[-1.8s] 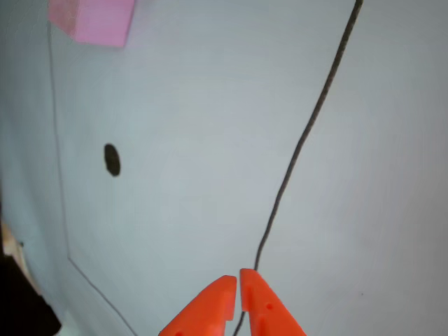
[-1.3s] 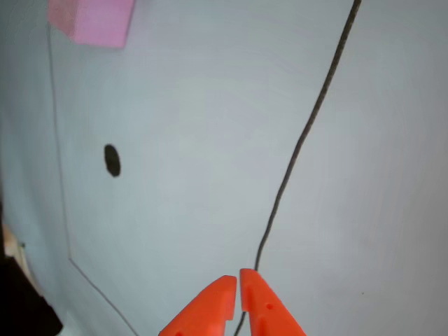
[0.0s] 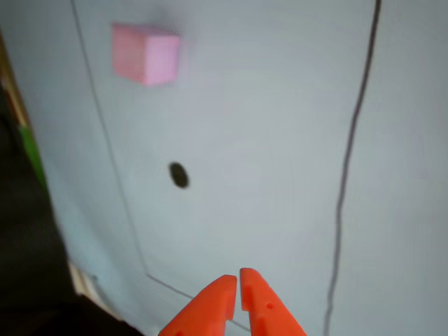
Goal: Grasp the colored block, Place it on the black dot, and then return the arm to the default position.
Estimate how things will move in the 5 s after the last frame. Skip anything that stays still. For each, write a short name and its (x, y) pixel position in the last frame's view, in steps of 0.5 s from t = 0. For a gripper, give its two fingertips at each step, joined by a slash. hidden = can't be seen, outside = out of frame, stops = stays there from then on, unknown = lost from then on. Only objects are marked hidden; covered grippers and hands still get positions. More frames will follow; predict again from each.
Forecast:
pink foam block: (146, 55) (182, 148) (174, 167) (220, 177) (232, 215) (231, 220) (194, 227) (176, 240) (164, 266) (187, 278) (208, 284)
orange gripper: (232, 276)/(246, 270) (232, 276)/(246, 270) (232, 276)/(246, 270) (232, 276)/(246, 270) (232, 276)/(246, 270) (215, 274)/(246, 270) (147, 267)/(246, 270) (84, 275)/(246, 270) (82, 275)/(246, 270) (128, 271)/(246, 270) (164, 268)/(246, 270)

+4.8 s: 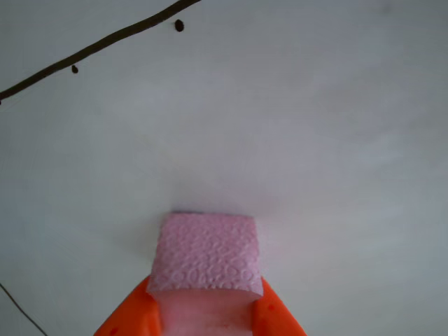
pink foam block: (206, 284) (209, 283) (209, 283) (209, 283) (209, 283) (209, 284) (209, 284) (207, 283) (203, 283) (184, 289) (178, 248)
orange gripper: (161, 268)/(246, 270) (165, 268)/(246, 270) (166, 268)/(246, 270) (166, 268)/(246, 270) (166, 268)/(246, 270) (166, 268)/(246, 270) (166, 268)/(246, 270) (163, 268)/(246, 270) (156, 268)/(246, 270) (117, 270)/(246, 270) (76, 277)/(246, 270)

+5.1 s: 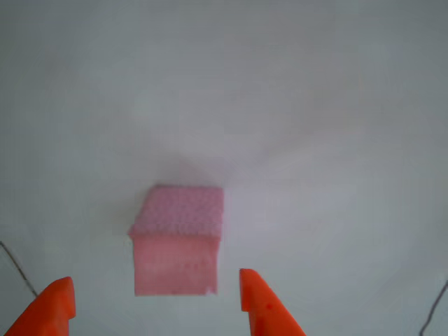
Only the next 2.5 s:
pink foam block: (178, 238) (169, 155) (128, 140) (110, 144) (94, 141) (78, 137)
orange gripper: (68, 278)/(246, 270) (125, 273)/(246, 270) (207, 272)/(246, 270) (231, 276)/(245, 270) stops

